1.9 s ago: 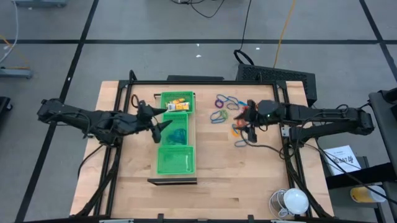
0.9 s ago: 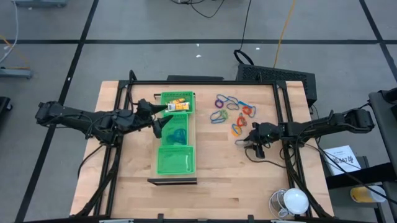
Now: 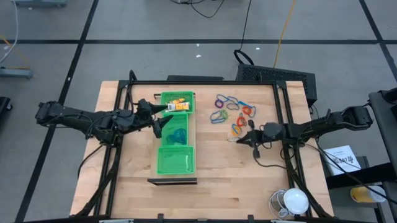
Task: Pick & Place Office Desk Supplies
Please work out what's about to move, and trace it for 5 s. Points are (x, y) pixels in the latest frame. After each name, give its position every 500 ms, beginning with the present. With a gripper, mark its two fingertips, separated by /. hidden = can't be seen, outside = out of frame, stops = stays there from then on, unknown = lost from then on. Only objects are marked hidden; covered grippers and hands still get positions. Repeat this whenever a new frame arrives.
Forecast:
blue hair tie: (234, 140) (228, 133) (222, 130) (216, 128) (215, 126) (215, 126) (215, 129) (215, 132) (216, 133) (214, 128) (214, 121)
robot's left gripper: (168, 106)/(174, 115) (183, 109)/(187, 120) (207, 117)/(208, 130) (216, 119)/(217, 132) (215, 118)/(217, 130) (216, 125)/(216, 126) (216, 125)/(216, 127) (216, 123)/(215, 136) (216, 123)/(215, 137) (214, 115)/(216, 129) (215, 118)/(216, 131)
robot's right gripper: (237, 142)/(237, 142) (231, 136)/(231, 136) (225, 132)/(225, 132) (219, 131)/(219, 131) (217, 131)/(217, 131) (217, 131)/(217, 131) (217, 131)/(217, 131) (218, 131)/(218, 131) (218, 129)/(218, 129) (217, 132)/(217, 132) (216, 123)/(216, 123)

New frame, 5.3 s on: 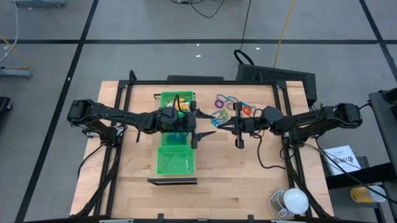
blue hair tie: (215, 123) (215, 126) (216, 128) (214, 127) (201, 125) (185, 123) (181, 125) (177, 126) (177, 126) (176, 127) (174, 128)
robot's left gripper: (215, 118)/(216, 132) (215, 116)/(216, 130) (216, 119)/(216, 132) (217, 124)/(216, 127) (208, 117)/(208, 118) (186, 122)/(186, 122) (177, 125)/(177, 125) (177, 122)/(177, 122) (177, 121)/(178, 122) (172, 112)/(176, 117) (172, 111)/(176, 115)
robot's right gripper: (218, 126)/(218, 126) (218, 129)/(218, 129) (218, 129)/(218, 129) (218, 129)/(218, 129) (219, 132)/(219, 127) (228, 120)/(229, 109) stops

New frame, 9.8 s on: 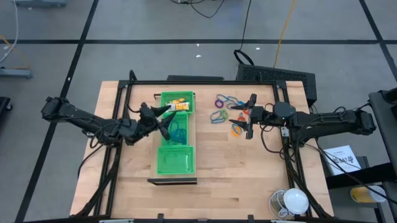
blue hair tie: (236, 129) (236, 129) (236, 129) (236, 129) hidden hidden hidden (219, 122) (221, 127) (220, 129) (208, 130)
orange hair tie: (236, 131) (236, 131) (236, 131) (236, 131) (235, 131) (235, 131) (230, 134) (226, 136) stops
robot's left gripper: (171, 106)/(176, 112) (170, 100)/(176, 106) (173, 101)/(178, 107) (173, 101)/(178, 108) (173, 101)/(178, 108) (173, 101)/(178, 108) (173, 101)/(178, 107) (180, 106)/(184, 114) (206, 114)/(211, 129) (219, 117)/(223, 132) (220, 119)/(222, 124)
robot's right gripper: (229, 119)/(231, 108) (229, 120)/(231, 110) (237, 131)/(241, 124) (235, 136)/(237, 131) (236, 134)/(237, 132) (235, 132)/(235, 132) (224, 128)/(224, 128) (219, 125)/(219, 125) (222, 131)/(222, 131) (223, 133)/(223, 133) (223, 135)/(223, 135)

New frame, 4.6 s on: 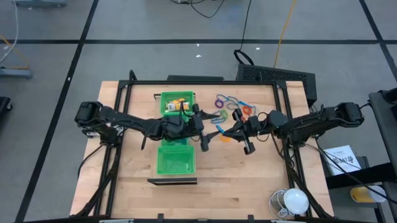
blue hair tie: (220, 129) (205, 130) (191, 130) (181, 131) stops
robot's left gripper: (219, 117)/(223, 130) (221, 121)/(221, 123) (201, 129)/(201, 129) (179, 121)/(179, 122) (180, 119)/(183, 125) (174, 117)/(180, 128) (168, 113)/(173, 125) (172, 114)/(177, 126) (174, 115)/(179, 127) stops
robot's right gripper: (223, 134)/(223, 134) (223, 135)/(223, 135) (223, 134)/(221, 127) (230, 126)/(229, 117) (230, 127)/(229, 118) (229, 127)/(228, 118) (235, 107)/(240, 102) (221, 122)/(223, 116) (218, 125)/(219, 119) (222, 124)/(222, 122) (221, 121)/(221, 121)

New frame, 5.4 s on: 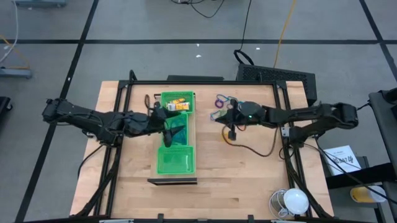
blue hair tie: (213, 118) (213, 122) (213, 126) (213, 129) (213, 129) (206, 125) (196, 125) (185, 129) (179, 132) stops
robot's left gripper: (181, 114)/(186, 126) (202, 119)/(206, 134) (209, 120)/(212, 134) (215, 122)/(216, 136) (216, 122)/(217, 131) (213, 123)/(213, 124) (189, 121)/(189, 121) (182, 120)/(182, 121) (180, 114)/(183, 124) (179, 112)/(182, 123) (179, 110)/(182, 120)
robot's right gripper: (216, 120)/(216, 120) (215, 132)/(215, 132) (215, 132)/(215, 132) (215, 132)/(215, 132) (215, 132)/(215, 132) (216, 132)/(216, 131) (226, 130)/(226, 123) (228, 129)/(228, 122) (229, 127)/(229, 121) (233, 122)/(235, 118) (228, 140)/(230, 133)

